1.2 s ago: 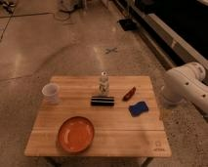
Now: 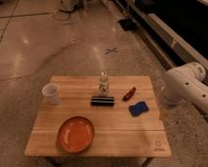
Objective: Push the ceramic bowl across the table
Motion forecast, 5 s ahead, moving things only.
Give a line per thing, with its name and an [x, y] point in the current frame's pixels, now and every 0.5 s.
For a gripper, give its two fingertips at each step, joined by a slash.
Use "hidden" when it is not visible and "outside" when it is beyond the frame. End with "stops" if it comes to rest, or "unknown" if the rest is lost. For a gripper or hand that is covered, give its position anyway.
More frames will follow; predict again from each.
orange ceramic bowl: [76, 134] [76, 134] [76, 134] [76, 134] [76, 134] [76, 134] [76, 134] [76, 134] [76, 134] [80, 132] [91, 126]
robot's right gripper: [160, 118]/[154, 99] [160, 118]/[154, 99] [159, 118]/[154, 98] [139, 119]/[131, 100] [120, 131]/[108, 113] [105, 140]/[93, 123] [98, 147]/[85, 131] [94, 153]/[81, 137] [93, 151]/[81, 136] [98, 144]/[88, 129] [108, 135]/[100, 120]

